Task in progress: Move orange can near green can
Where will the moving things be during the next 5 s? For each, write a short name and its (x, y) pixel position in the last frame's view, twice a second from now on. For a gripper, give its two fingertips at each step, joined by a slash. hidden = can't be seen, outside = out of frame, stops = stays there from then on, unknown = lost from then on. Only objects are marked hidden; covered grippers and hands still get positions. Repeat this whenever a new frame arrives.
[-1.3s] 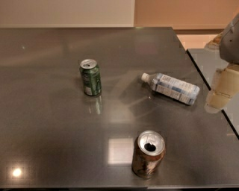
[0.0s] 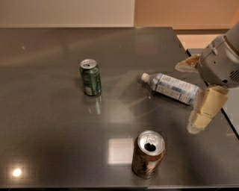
orange can: (148, 155) (148, 155) (148, 155) (148, 155) (148, 155) (148, 154) (148, 154) (145, 146) (139, 131) (129, 111) (121, 100)
robot gripper: (176, 68)/(191, 132) (164, 82)/(190, 152) (156, 94)/(190, 167) (149, 100)/(186, 177) (141, 108)/(179, 188) (138, 122)/(164, 181) (135, 137)/(150, 173) (133, 128)/(144, 161) (130, 111)/(136, 141) (124, 91)/(124, 118) (118, 81)/(116, 105)

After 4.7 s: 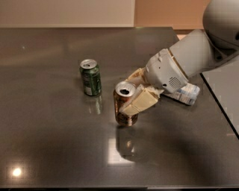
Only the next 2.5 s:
orange can: (125, 104) (119, 97) (113, 90) (109, 86) stops
robot gripper: (121, 85)/(120, 111) (117, 79)/(114, 103) (112, 72)/(107, 95) (109, 68)/(103, 89) stops

